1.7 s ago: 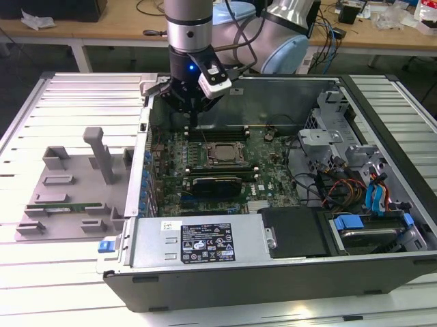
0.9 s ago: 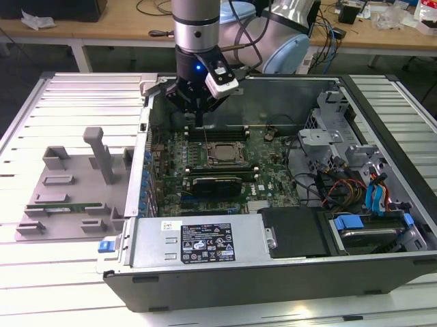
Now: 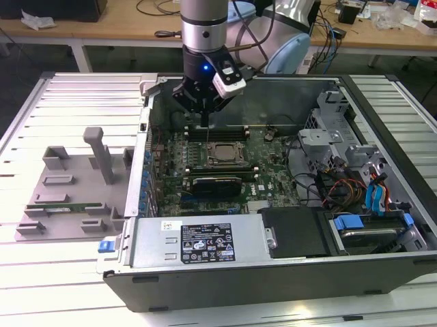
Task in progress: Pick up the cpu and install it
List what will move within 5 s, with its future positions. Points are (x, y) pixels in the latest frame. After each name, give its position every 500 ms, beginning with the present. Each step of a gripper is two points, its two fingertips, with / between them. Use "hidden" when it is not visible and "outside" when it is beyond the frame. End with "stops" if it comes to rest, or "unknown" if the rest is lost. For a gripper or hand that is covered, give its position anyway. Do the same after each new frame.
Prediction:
metal CPU socket lever: (208, 135) (221, 136) stops
gripper: (206, 134)/(206, 134) (210, 134)/(209, 134) (210, 135)/(210, 135) (210, 137)/(210, 137) (210, 137)/(210, 137) (210, 137)/(209, 137) (211, 140)/(210, 140) (216, 142)/(215, 142) (216, 143)/(216, 143) (219, 143)/(218, 143) (221, 144)/(221, 144)

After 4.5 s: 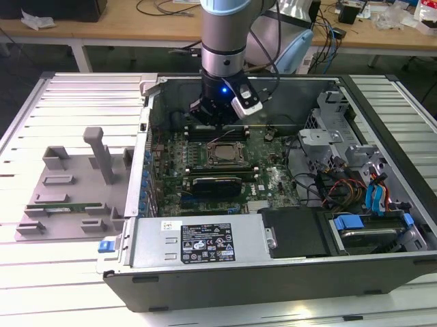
gripper: (219, 143)/(218, 143) (221, 144)/(221, 144) (222, 145)/(222, 145) (224, 146)/(224, 146) (225, 147)/(225, 147) (227, 148)/(226, 148) (228, 149)/(227, 149) stops

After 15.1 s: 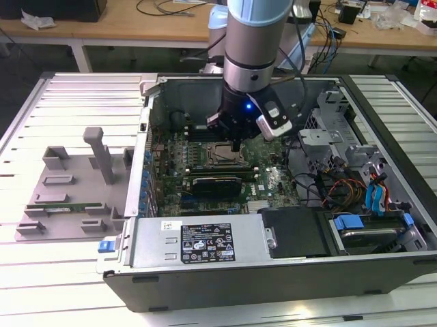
gripper: (235, 159)/(235, 159) (231, 166)/(231, 166) (224, 170)/(224, 170) (220, 172)/(220, 172) (219, 173)/(219, 173) (218, 174)/(218, 174) (215, 175)/(215, 175) (213, 174)/(212, 174) (208, 175)/(207, 175) stops

